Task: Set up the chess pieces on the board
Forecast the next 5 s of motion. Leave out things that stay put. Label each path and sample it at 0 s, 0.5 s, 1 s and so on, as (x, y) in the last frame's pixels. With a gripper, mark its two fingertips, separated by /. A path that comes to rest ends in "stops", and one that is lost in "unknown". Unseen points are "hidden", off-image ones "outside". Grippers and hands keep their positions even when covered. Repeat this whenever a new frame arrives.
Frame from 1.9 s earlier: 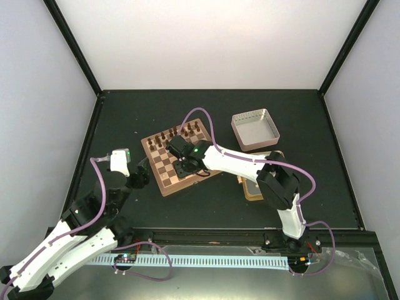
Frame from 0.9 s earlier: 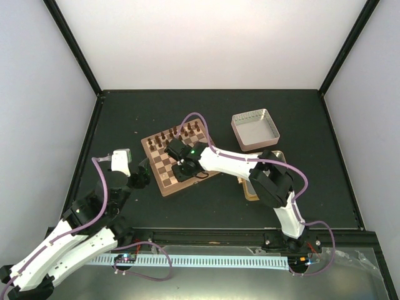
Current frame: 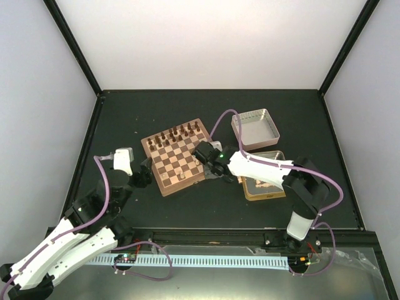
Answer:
light wooden pawn: hidden hidden hidden hidden hidden (201, 168) (191, 180) (191, 185) (185, 180) hidden hidden
robot's left gripper: (131, 159)/(151, 159) (134, 159)/(154, 159) (134, 159)/(154, 159) (135, 159)/(155, 160) (143, 159)/(164, 160) (170, 160)/(188, 166) (189, 171)/(192, 175) (190, 182)/(191, 183) (188, 178)/(189, 179) (166, 175)/(168, 175) (170, 176)/(172, 176)
robot's right gripper: (212, 169)/(218, 168) (233, 176)/(239, 175) (235, 180)/(241, 179) (230, 183)/(236, 182) (228, 181)/(230, 180) (197, 170)/(198, 168) (192, 186)/(192, 184) (192, 189)/(191, 187) (190, 187)/(191, 178) (197, 171)/(208, 164) (201, 167)/(213, 161)

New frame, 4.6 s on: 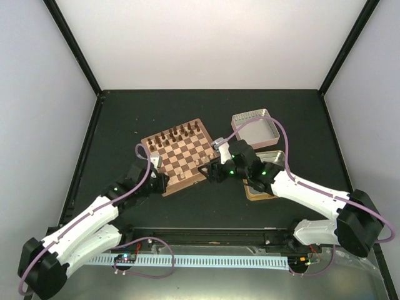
robot's left gripper: (166, 178)/(168, 178) (171, 175)/(172, 175) (171, 177)/(172, 177) (167, 176)/(176, 177) (164, 167)/(174, 168) (157, 155)/(172, 157) (161, 157)/(176, 159) (162, 157)/(177, 160) (165, 158)/(179, 161) (187, 159)/(199, 165) (201, 164)/(210, 169)
robot's right gripper: (199, 169)/(211, 162) (201, 167)/(214, 161) (201, 167)/(214, 161) (201, 168)/(214, 162) (193, 173)/(204, 168) (226, 156)/(239, 157) (249, 175)/(263, 175) (252, 174)/(260, 173) (256, 168)/(259, 168) (241, 154)/(244, 154) (209, 149)/(211, 150)

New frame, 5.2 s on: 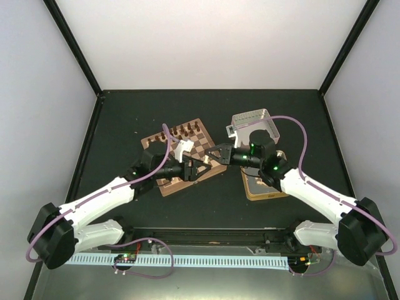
tall light wooden chess piece: (206, 159) (201, 163) (203, 160) (202, 162) (201, 162) hidden hidden hidden hidden hidden (195, 169)
robot's left gripper: (203, 163)/(210, 168) (206, 163)/(207, 165) (205, 162)/(206, 165) (205, 164)/(206, 167) (200, 155)/(206, 168) (142, 144)/(164, 150) (130, 150)/(154, 154) stops
robot's right gripper: (205, 152)/(207, 152) (202, 156)/(205, 156) (204, 154)/(209, 151) (205, 161)/(208, 158) (205, 156)/(206, 155) (197, 156)/(200, 154) (191, 165)/(193, 164) (191, 168)/(194, 167) (192, 169)/(194, 167) (191, 171)/(200, 167) (210, 149)/(221, 148)

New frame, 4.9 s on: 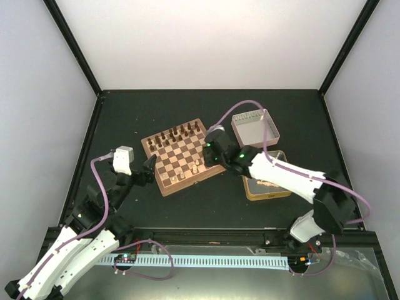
light wooden chess piece: hidden (274, 179) hidden hidden hidden (246, 163) (248, 162) (251, 155) (252, 153) (252, 150) (251, 148)
light wooden pawn: hidden (267, 178) hidden hidden hidden hidden hidden (250, 155) (249, 152) (249, 149) (248, 148)
robot's left gripper: (132, 151)/(156, 155) (141, 151)/(164, 156) (144, 150)/(167, 156) (144, 150)/(167, 156) (145, 150)/(167, 156) (167, 156)/(183, 161) (196, 161)/(207, 166) (226, 160)/(235, 170) (248, 149)/(256, 162) (252, 148)/(258, 158) (256, 148)/(258, 152)
robot's right gripper: (203, 152)/(214, 150) (266, 165)/(277, 169) (272, 174)/(281, 178) (272, 177)/(276, 179) (265, 162)/(268, 163) (248, 159)/(251, 160) (251, 158)/(254, 159) (256, 151)/(257, 154) (256, 150)/(256, 153) (256, 145)/(256, 149) (255, 145)/(255, 148)

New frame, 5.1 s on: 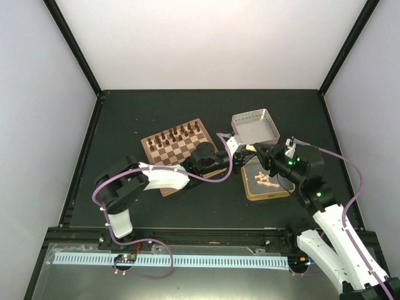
light wooden chess piece: (251, 148) (252, 141) (248, 146) hidden hidden hidden hidden hidden (207, 164) stops
light wooden pawn: (248, 148) (238, 156) (194, 147) (156, 145) (148, 149) (148, 151) (149, 151) (150, 151) (160, 153) (178, 151) hidden
robot's left gripper: (256, 148)/(258, 151) (244, 156)/(246, 159) (197, 140)/(199, 142) (158, 144)/(161, 145) (152, 147)/(156, 149) (153, 148)/(156, 149) (153, 148)/(157, 149) (155, 149)/(158, 151) (163, 151)/(166, 152) (184, 151)/(186, 154) (189, 153)/(191, 156)
robot's right gripper: (255, 145)/(255, 148) (257, 138)/(258, 141) (241, 145)/(244, 146) (213, 152)/(217, 152) (208, 159)/(211, 158) (206, 163)/(209, 162) (204, 161)/(208, 161) (204, 163)/(211, 161) (204, 150)/(218, 149) (197, 149)/(209, 143) (191, 152)/(199, 148)

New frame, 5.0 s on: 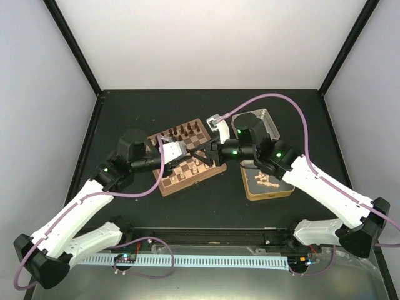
robot's left gripper: (189, 152)/(191, 156) (191, 151)/(193, 155) (192, 150)/(194, 154) (194, 154)/(195, 158) (196, 152)/(198, 156) (215, 168)/(217, 172) (213, 182)/(215, 185) (190, 154)/(193, 156) (179, 158)/(183, 160) stops
robot's right gripper: (191, 152)/(199, 148) (188, 154)/(195, 152) (187, 153)/(193, 152) (193, 156)/(195, 155) (196, 153)/(198, 153) (235, 151)/(241, 153) (246, 156)/(252, 158) (244, 156)/(250, 158) (242, 156)/(248, 158) stops

